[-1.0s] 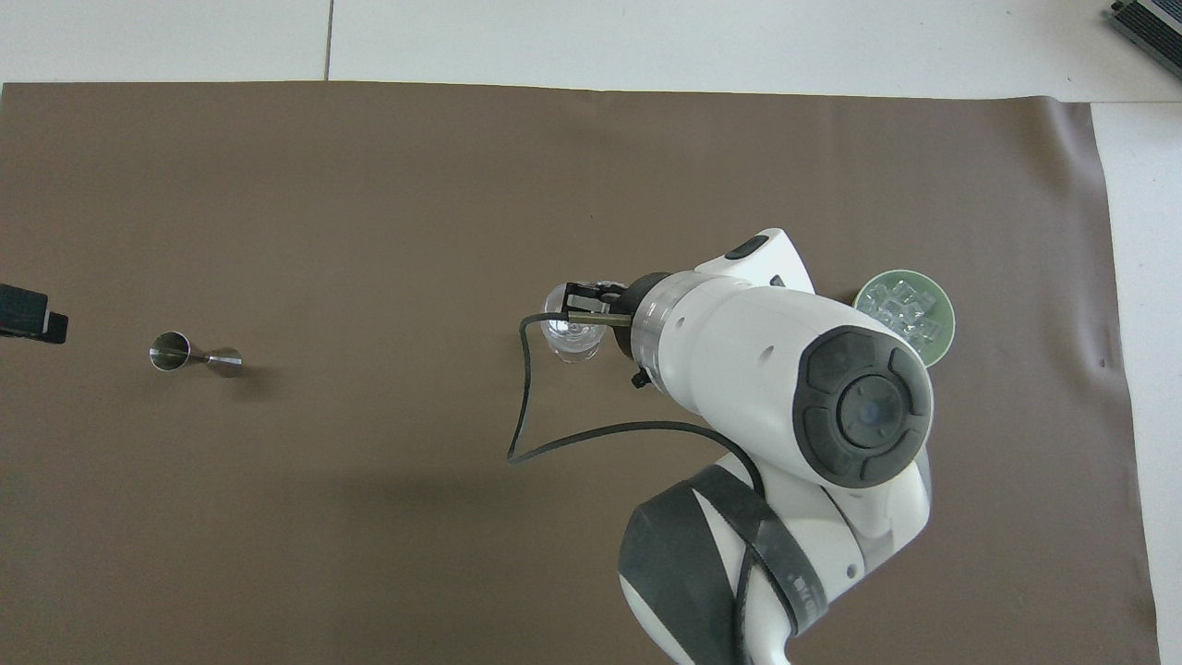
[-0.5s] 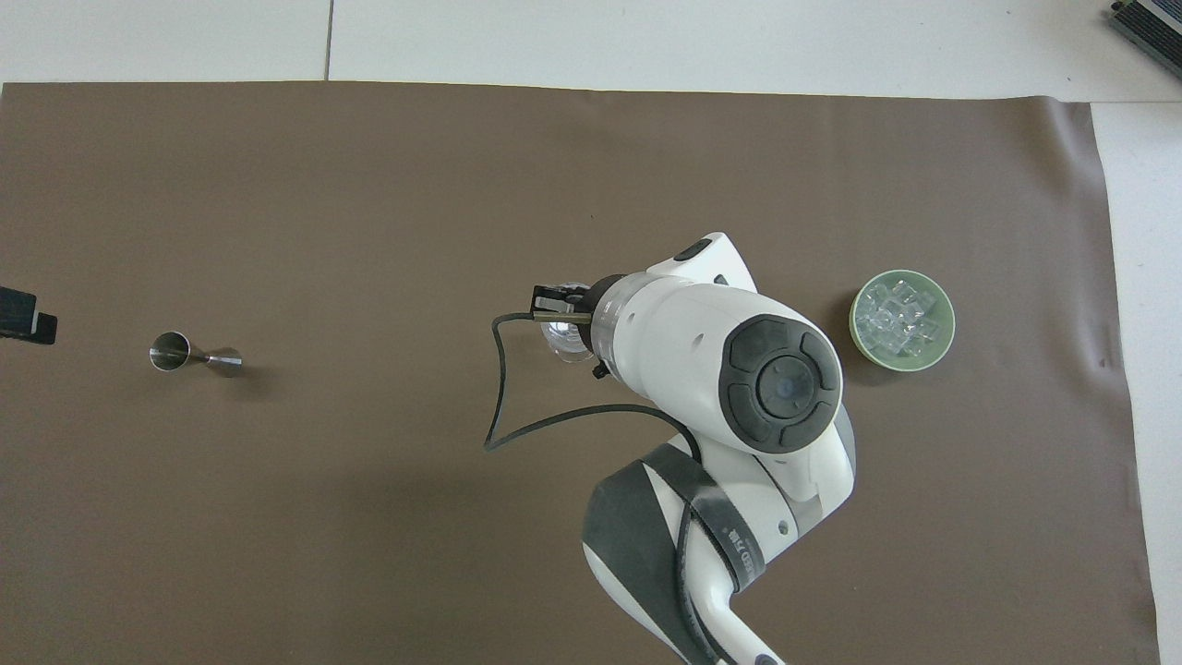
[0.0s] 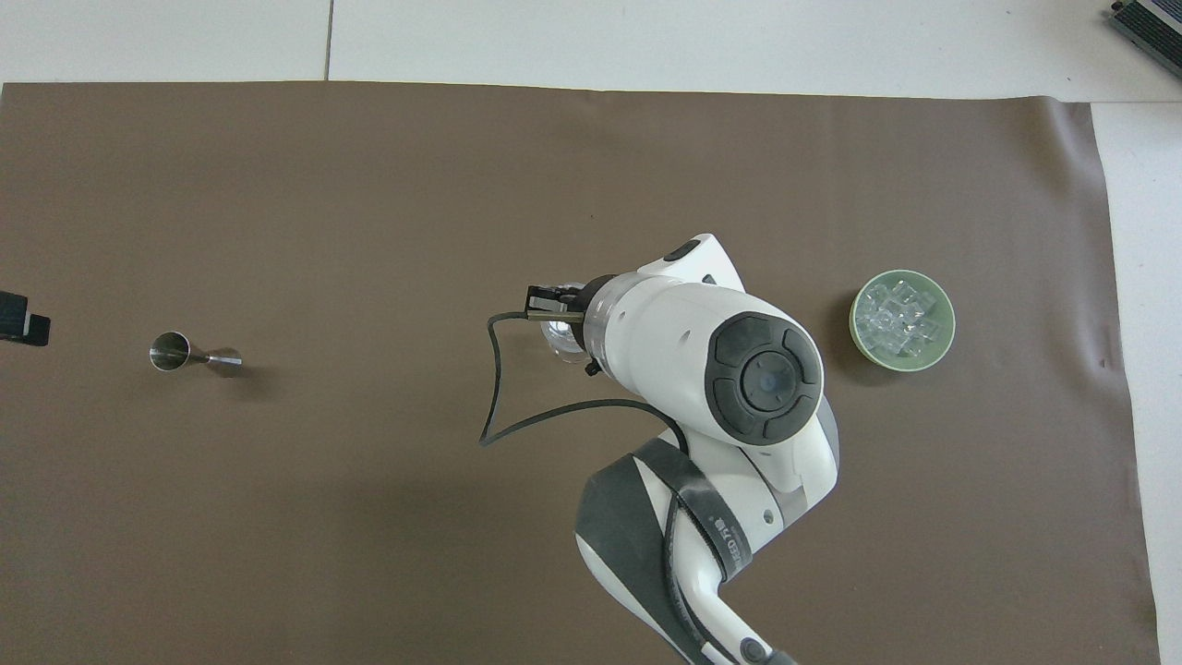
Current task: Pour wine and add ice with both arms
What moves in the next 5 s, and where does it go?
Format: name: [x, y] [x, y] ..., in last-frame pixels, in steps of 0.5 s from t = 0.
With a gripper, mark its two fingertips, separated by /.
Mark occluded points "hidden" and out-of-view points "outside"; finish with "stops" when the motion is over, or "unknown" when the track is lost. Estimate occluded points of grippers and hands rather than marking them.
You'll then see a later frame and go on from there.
robot's right gripper: [574, 298]/[556, 295] [581, 298]/[553, 293] [588, 298]/[544, 291] [611, 289]/[530, 276] [735, 274]/[648, 253] [858, 277]/[767, 244] [1004, 301]/[906, 280] [1076, 337]/[976, 322] [1112, 341]/[1017, 325] [1111, 336]/[1017, 319] [1163, 324]/[1062, 304]

